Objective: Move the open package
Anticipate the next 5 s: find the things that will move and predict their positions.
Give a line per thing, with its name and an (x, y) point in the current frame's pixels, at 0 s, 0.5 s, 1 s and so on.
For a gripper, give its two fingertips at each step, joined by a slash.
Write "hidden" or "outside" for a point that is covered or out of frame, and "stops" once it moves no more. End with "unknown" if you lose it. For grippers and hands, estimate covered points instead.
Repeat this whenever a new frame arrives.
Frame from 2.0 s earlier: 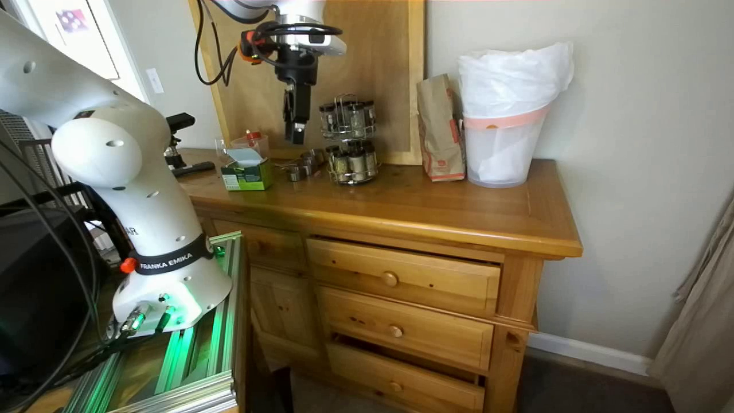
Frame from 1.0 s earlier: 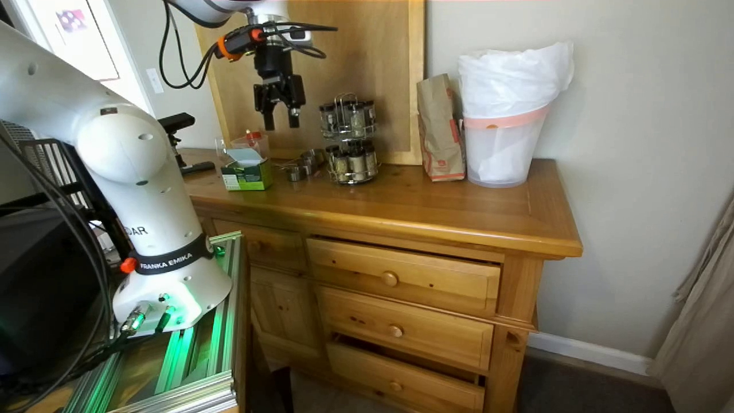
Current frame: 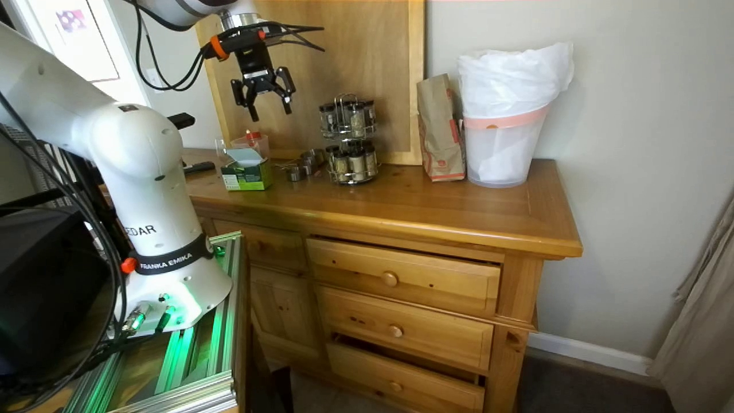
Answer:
gripper: (289, 114)/(259, 121) (280, 114)/(249, 123) (270, 117)/(242, 128) (261, 115)/(240, 129) (255, 121)/(236, 134) (246, 114)/(236, 130) (244, 130)/(235, 145) (246, 139)/(235, 153) (248, 146)/(240, 156) (250, 147)/(249, 149) (250, 148)/(250, 148)

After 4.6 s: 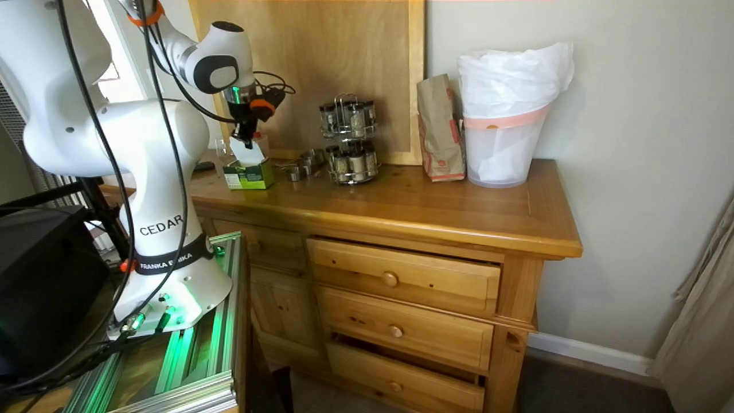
green tea box: (248, 169) (244, 163) (240, 158) (245, 156) (255, 155) (279, 156) (283, 158) (307, 163) (324, 161) (341, 158) (356, 161)
gripper: (250, 147)/(249, 148) (251, 147)/(250, 148) (246, 135)/(245, 135) (236, 127)/(236, 127) (252, 127)/(252, 127) (275, 120)/(275, 120) (283, 122)/(283, 122) (313, 124)/(312, 124) (333, 123)/(333, 123) (346, 121)/(345, 121) (363, 124)/(362, 123)

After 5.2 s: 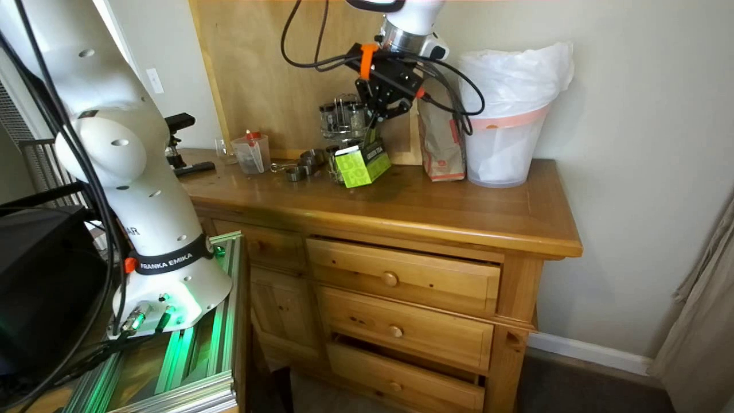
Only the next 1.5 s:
green tea box: (362, 162) (383, 171) (395, 174) (402, 186)
gripper: (372, 128)/(372, 127) (395, 139)/(394, 139) (406, 144)/(405, 143) (420, 150)/(406, 140)

